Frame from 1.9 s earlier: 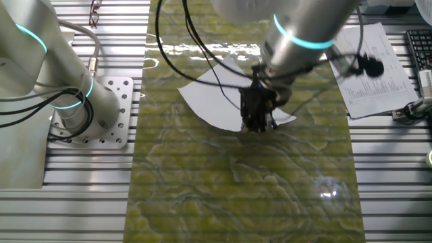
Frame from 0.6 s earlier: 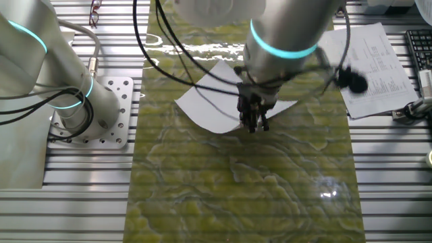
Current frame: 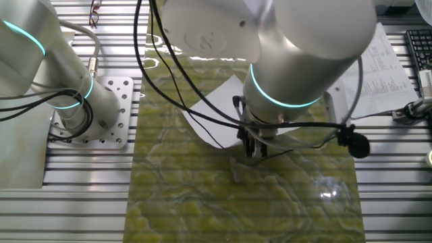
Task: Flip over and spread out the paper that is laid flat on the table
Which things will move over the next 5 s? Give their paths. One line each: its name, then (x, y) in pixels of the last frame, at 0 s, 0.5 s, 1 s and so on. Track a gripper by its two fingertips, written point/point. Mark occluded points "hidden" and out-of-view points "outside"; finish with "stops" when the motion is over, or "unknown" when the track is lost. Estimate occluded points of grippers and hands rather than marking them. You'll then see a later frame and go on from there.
blank white sheet of paper: (238, 115) (238, 123) (231, 138) (221, 151) (220, 151) (220, 151) (226, 163) (239, 176) (249, 175) (255, 166) (257, 154)
gripper: (245, 140)/(245, 140) (245, 150)/(245, 150) (242, 164)/(242, 164) (242, 167)/(242, 167) (240, 164)/(240, 164) (236, 164)/(236, 164) (236, 187)/(236, 187) (244, 194)/(244, 194) (253, 160)/(253, 160) (255, 132)/(255, 132) (253, 118)/(253, 118)

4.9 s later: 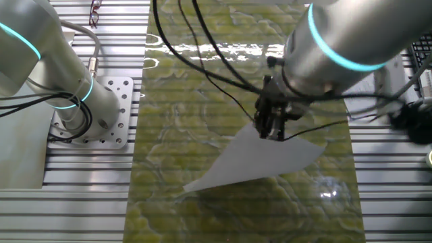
blank white sheet of paper: (258, 156) (252, 146) (250, 143) (247, 139) (244, 132) (239, 122) (234, 113) (231, 112) (228, 107) (221, 93) (220, 91)
gripper: (255, 121)/(255, 121) (248, 103)/(248, 103) (242, 91)/(242, 91) (241, 91)/(241, 91) (242, 92)/(242, 92) (227, 65)/(227, 65) (222, 57)/(222, 57) (222, 57)/(222, 57) (218, 49)/(218, 49) (208, 31)/(208, 31) (209, 33)/(209, 33)

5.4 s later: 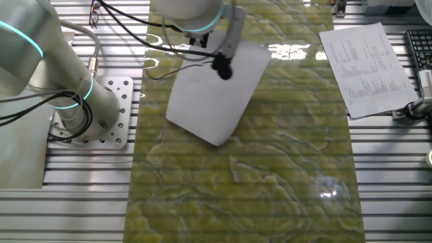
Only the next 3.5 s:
blank white sheet of paper: (217, 86) (215, 80) (211, 86) (205, 92) stops
gripper: (206, 25)/(206, 25) (207, 26)/(207, 26) (209, 28)/(209, 28) (209, 26)/(209, 33) (212, 24)/(211, 43) (225, 44)/(225, 52) (229, 60)/(229, 61) (229, 66)/(230, 73)

